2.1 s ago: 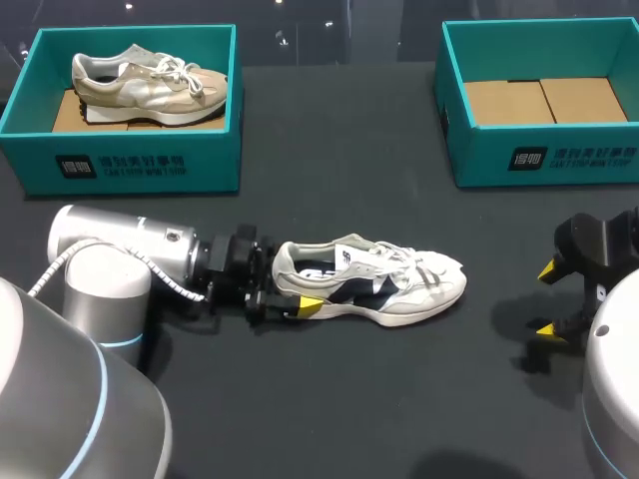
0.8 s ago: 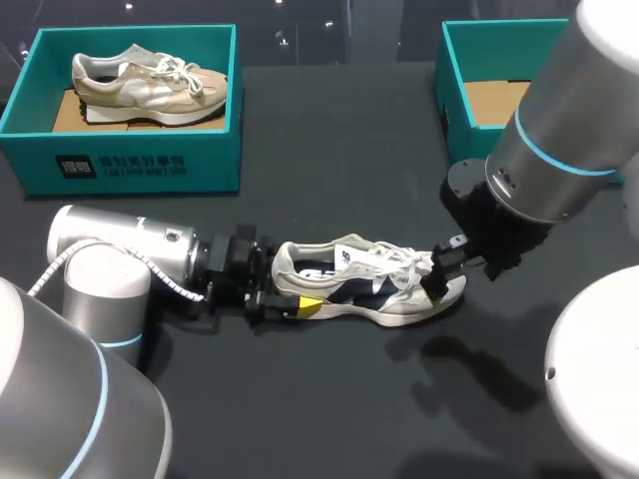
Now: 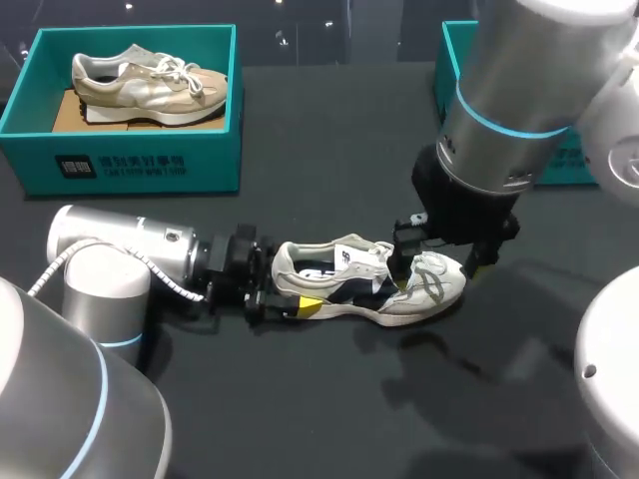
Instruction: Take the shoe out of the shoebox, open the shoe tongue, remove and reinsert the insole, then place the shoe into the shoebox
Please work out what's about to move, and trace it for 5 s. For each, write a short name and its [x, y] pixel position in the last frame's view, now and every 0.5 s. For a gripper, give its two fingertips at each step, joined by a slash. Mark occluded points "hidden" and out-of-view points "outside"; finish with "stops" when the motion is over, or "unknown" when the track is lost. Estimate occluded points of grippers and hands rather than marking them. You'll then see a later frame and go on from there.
robot's right gripper: [399, 289]/[460, 277] [380, 284]/[442, 273] [336, 295]/[402, 293] [305, 297]/[370, 293] [312, 271]/[372, 263] [314, 268]/[373, 261] [319, 260]/[374, 251] [320, 264]/[372, 252] [329, 269]/[379, 254] [338, 270]/[388, 256] [357, 265]/[379, 259]

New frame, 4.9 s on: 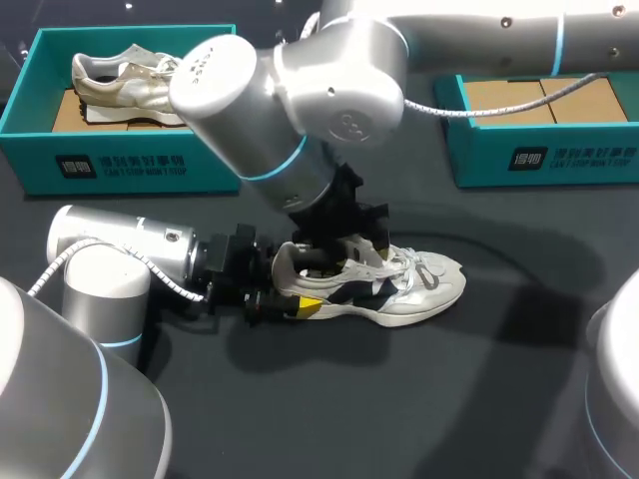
robot's right gripper: [354, 266]/[383, 258] [371, 257]/[373, 257] [384, 255]/[386, 255] [405, 256]/[407, 256] [426, 258]/[428, 257] [439, 257]/[441, 257] [428, 262]/[453, 260] [431, 250]/[459, 248] [409, 224]/[438, 215] [371, 214]/[391, 202] [345, 225]/[345, 225]

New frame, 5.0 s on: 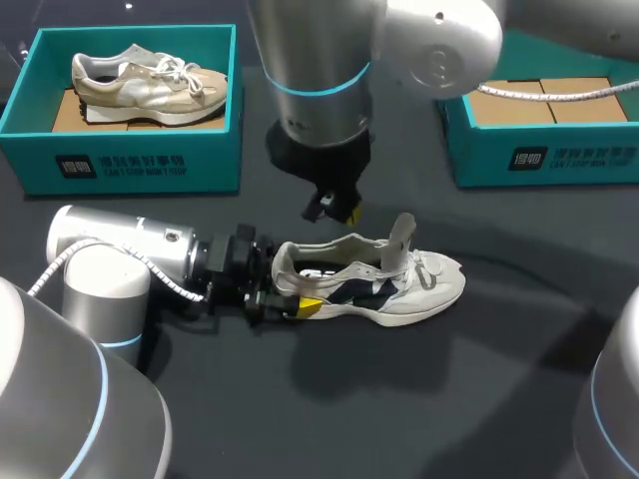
robot's right gripper: [345, 225]/[345, 225] [338, 238]/[338, 238] [331, 244]/[331, 244] [327, 256]/[327, 256] [330, 267]/[330, 267] [339, 273]/[339, 273] [350, 285]/[353, 265] [350, 291]/[351, 276] [348, 288]/[348, 287] [353, 285]/[353, 283] [365, 269]/[365, 267]

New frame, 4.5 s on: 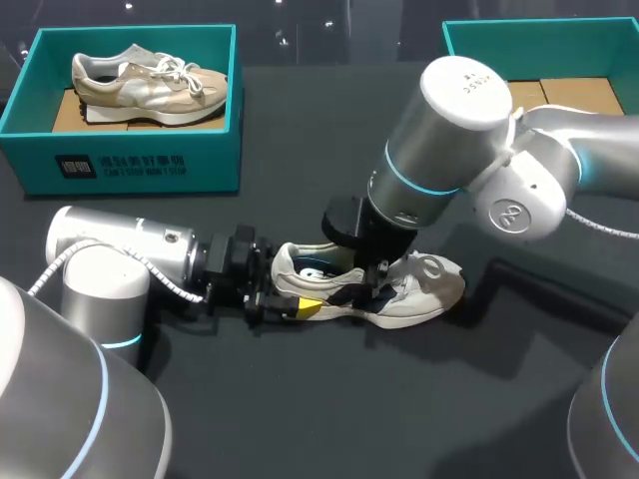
black insole with white logo: [361, 281] [354, 276] [346, 271] [338, 266] [338, 265] [337, 264] [336, 263] [336, 263] [336, 263] [335, 263] [329, 255]
robot's right gripper: [353, 285]/[353, 283] [365, 269]/[365, 267] [352, 256]/[352, 254] [328, 257]/[328, 255] [322, 261]/[322, 243] [323, 252]/[321, 232] [318, 254]/[314, 239] [316, 261]/[313, 248] [317, 267]/[311, 256] [304, 264]/[303, 262] [288, 239]/[287, 237]

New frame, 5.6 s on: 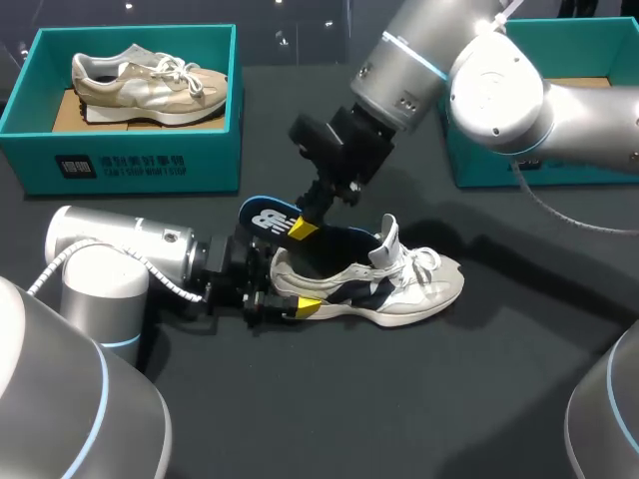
black insole with white logo: [321, 245] [313, 203] [304, 161] [325, 136] [354, 116] [374, 125] [387, 153] [392, 172] [386, 207] [380, 226] [378, 241]
robot's right gripper: [292, 239]/[291, 237] [277, 184]/[276, 182] [281, 168]/[279, 166] [313, 113]/[312, 111] [331, 96]/[330, 93] [355, 94]/[354, 92] [376, 128]/[374, 127] [379, 141]/[378, 140] [373, 176]/[372, 175] [371, 187]/[370, 186] [366, 206]/[365, 204]

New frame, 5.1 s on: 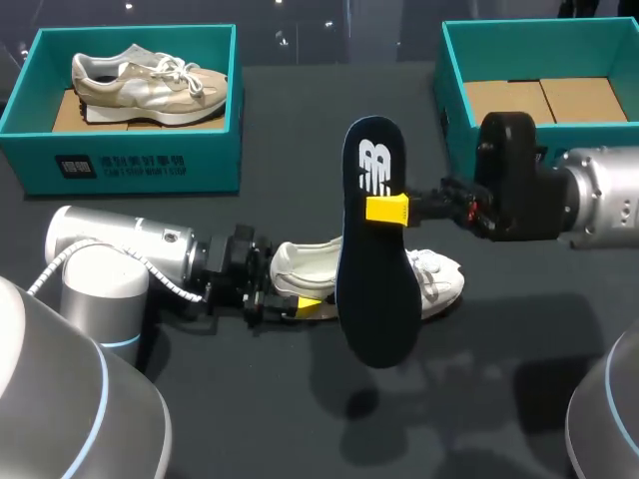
robot's left gripper: [322, 267]/[319, 304] [322, 267]/[319, 304] [320, 266]/[318, 303] [309, 262]/[306, 305] [293, 261]/[287, 305] [288, 260]/[279, 305] [279, 251]/[271, 298] [282, 250]/[272, 295] [289, 247]/[279, 291] [295, 246]/[286, 290] [312, 219]/[304, 264]

